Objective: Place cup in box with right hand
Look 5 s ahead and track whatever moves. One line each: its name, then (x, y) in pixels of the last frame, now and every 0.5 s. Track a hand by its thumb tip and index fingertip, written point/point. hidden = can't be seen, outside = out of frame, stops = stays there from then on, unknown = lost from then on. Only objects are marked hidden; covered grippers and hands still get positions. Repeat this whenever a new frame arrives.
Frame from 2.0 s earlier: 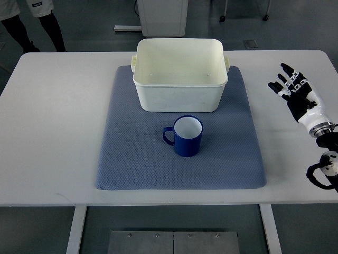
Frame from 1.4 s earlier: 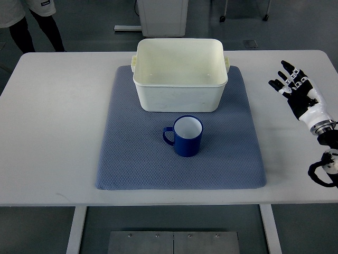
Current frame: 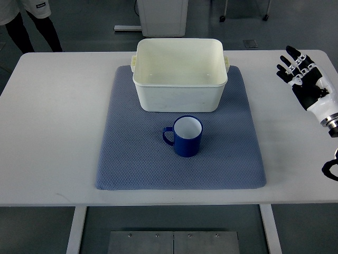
right robot hand: (277, 73)/(287, 47) (260, 80)/(264, 42) (241, 96)/(241, 50) (225, 119)/(222, 70) (215, 128)/(212, 82) (204, 133)/(203, 90) (189, 134)/(191, 94) (180, 136)/(184, 97) (177, 141)/(181, 101) (175, 146)/(179, 106) (172, 151)/(176, 110)

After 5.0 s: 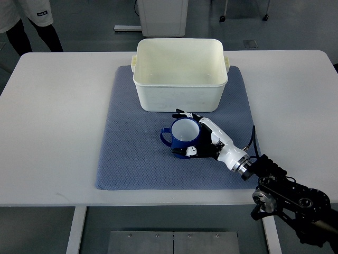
blue mug: (183, 138) (181, 139) (182, 136) (200, 116) (220, 77) (205, 56) (180, 47) (172, 51) (174, 52) (175, 58) (175, 69)
right robot hand: (172, 151)/(176, 110) (172, 149)/(174, 114) (174, 142)/(173, 114) (191, 122)/(188, 93) (210, 84)/(207, 53) (194, 61)/(193, 31) (167, 50)/(169, 22) (159, 54)/(162, 28) (161, 56)/(165, 29) (169, 56)/(173, 27) (185, 51)/(191, 18)

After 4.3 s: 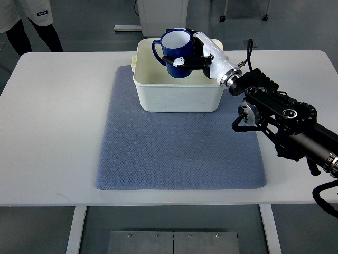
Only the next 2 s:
blue mug: (175, 53) (175, 65) (175, 71) stops
right robot hand: (162, 58)/(166, 30) (178, 53)/(184, 22) (205, 49)/(211, 15) (244, 53)/(255, 26) (262, 62)/(273, 40)

